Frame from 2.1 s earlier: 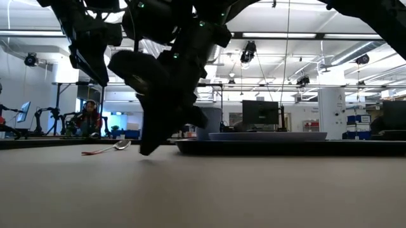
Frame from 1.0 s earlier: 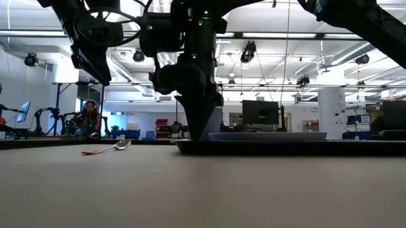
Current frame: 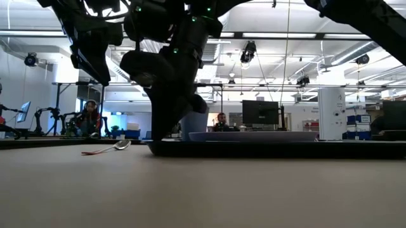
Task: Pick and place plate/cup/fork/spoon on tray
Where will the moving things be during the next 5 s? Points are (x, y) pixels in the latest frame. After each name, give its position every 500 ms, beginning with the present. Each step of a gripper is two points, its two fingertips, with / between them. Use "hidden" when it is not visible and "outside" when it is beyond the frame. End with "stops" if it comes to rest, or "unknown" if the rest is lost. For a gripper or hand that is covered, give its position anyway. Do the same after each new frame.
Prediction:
black tray: (285, 149) (284, 149) (274, 150) (270, 151) (270, 151) (270, 151) (270, 151) (270, 151) (270, 151) (270, 151) (276, 151)
pale lavender plate: (254, 137) (253, 137) (244, 137) (239, 137) (239, 137) (239, 137) (239, 137) (239, 137) (239, 137) (239, 137) (246, 137)
blue-grey cup: (195, 125) (194, 125) (181, 125) (177, 124) (177, 124) (177, 124) (177, 124) (177, 124) (177, 124) (177, 124) (184, 124)
metal spoon with orange handle: (109, 148) (109, 148) (109, 148) (109, 148) (109, 148) (109, 148) (109, 148) (109, 148) (109, 148) (109, 148) (113, 126)
robot's left gripper: (107, 83)/(108, 78) (107, 83)/(108, 78) (107, 83)/(108, 78) (96, 95)/(98, 91) (87, 114)/(92, 110) (107, 106)/(113, 100) (62, 99)/(64, 94) (81, 114)/(87, 105) (104, 140)/(112, 135) (100, 159)/(104, 158) (117, 138)/(117, 138)
robot's right gripper: (141, 122)/(141, 122) (148, 128)/(148, 128) (120, 136)/(120, 136) (142, 68)/(142, 68) outside (215, 13)/(215, 13) (154, 17)/(154, 17) outside outside outside outside

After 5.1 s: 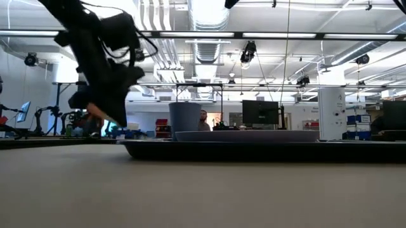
metal spoon with orange handle: (114, 122) (110, 91) (110, 67) (114, 48) (118, 33) (121, 27) (124, 23) (128, 25) (132, 27) stops
robot's left gripper: (123, 124)/(123, 124) (113, 89)/(113, 89) (115, 66)/(115, 66) (119, 40)/(119, 40) (131, 30)/(131, 30) (129, 20)/(129, 20) (129, 20)/(129, 20) (135, 21)/(135, 21) (140, 23)/(140, 23) (139, 20)/(139, 20) (139, 20)/(139, 20)
robot's right gripper: (228, 1)/(228, 1) (205, 18)/(205, 19) (147, 22)/(147, 22) outside outside outside/(107, 7) (116, 12)/(118, 24) (120, 11)/(122, 23) (121, 13)/(123, 22) (121, 15)/(121, 15) (121, 12)/(121, 16)

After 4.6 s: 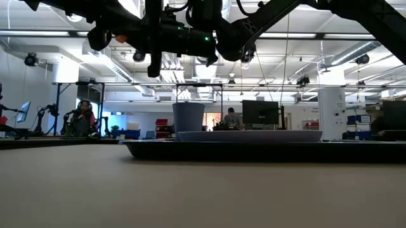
metal spoon with orange handle: (134, 27) (134, 26) (136, 24) (136, 23) (136, 23) (137, 23) (142, 20) (156, 23) (191, 29) (240, 32) (288, 35)
robot's left gripper: (139, 20)/(139, 20) (139, 20)/(139, 20) (139, 20)/(139, 20) (139, 19)/(139, 19) (139, 19)/(139, 19) (140, 20)/(140, 20) (139, 18)/(139, 18) (139, 20)/(139, 20) (137, 27)/(137, 27) (137, 27)/(137, 27) (139, 31)/(139, 31)
robot's right gripper: (120, 14)/(120, 14) (121, 14)/(122, 21) (132, 9)/(133, 19) (132, 11)/(133, 18) (133, 15)/(133, 17) (131, 15)/(131, 15) (143, 15)/(143, 15) (151, 19)/(151, 19) (214, 8)/(214, 8) outside (311, 12)/(311, 12)

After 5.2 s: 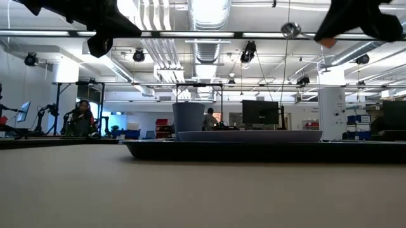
black tray: (280, 151) (280, 151) (280, 151) (280, 151) (278, 151) (276, 151) (276, 151) (276, 151) (275, 151) stops
metal spoon with orange handle: (307, 36) (314, 63) (321, 90) (328, 117) (334, 125) (337, 126) (340, 130) (335, 127) (333, 137) (332, 144) (332, 144)
robot's right gripper: (315, 28)/(315, 28) (327, 65)/(327, 65) (335, 94)/(335, 95) (339, 111)/(339, 111) (342, 119)/(342, 119) (355, 122)/(355, 122) (353, 124)/(353, 125) (344, 117)/(344, 117) (338, 136)/(338, 136) (331, 147)/(331, 147) (333, 150)/(333, 150)

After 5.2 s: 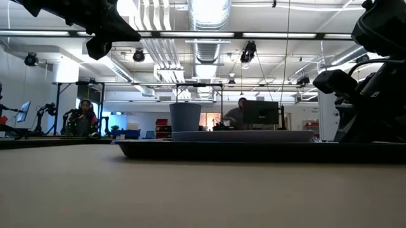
robot's left gripper: (138, 36)/(138, 36) (139, 36)/(139, 36) (136, 41)/(136, 41) stops
robot's right gripper: (333, 150)/(334, 151) (324, 134)/(334, 143) (328, 97)/(336, 105) (339, 117)/(339, 117) (337, 132)/(337, 132) (329, 125)/(329, 125) (331, 133)/(331, 133) (328, 151)/(328, 151) (322, 147)/(322, 147) (316, 146)/(316, 146) (318, 147)/(318, 147)

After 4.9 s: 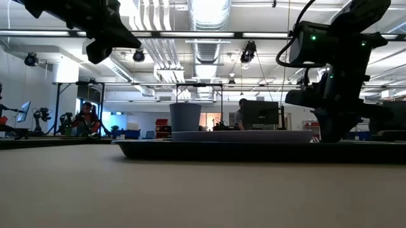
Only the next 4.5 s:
black tray: (272, 151) (272, 151) (271, 151) (258, 151) (253, 151) stops
pale lavender plate: (243, 137) (243, 137) (242, 137) (233, 137) (229, 137) stops
blue-grey cup: (185, 125) (185, 125) (185, 125) (179, 125) stops
metal fork: (318, 142) (318, 142) (318, 142) (309, 142) (305, 142) stops
robot's left gripper: (138, 43)/(138, 43) (139, 43)/(139, 43) (139, 42)/(139, 42) (139, 43)/(139, 43) (139, 43)/(139, 43) (137, 46)/(137, 46) (152, 72)/(152, 72) (192, 86)/(192, 86) (209, 115)/(209, 115) (214, 131)/(214, 131)
robot's right gripper: (319, 148)/(319, 148) (317, 146)/(317, 146) (323, 155)/(323, 155) (306, 149)/(306, 149) (299, 146)/(299, 146) (309, 120)/(309, 120) (243, 17)/(243, 18) outside outside outside

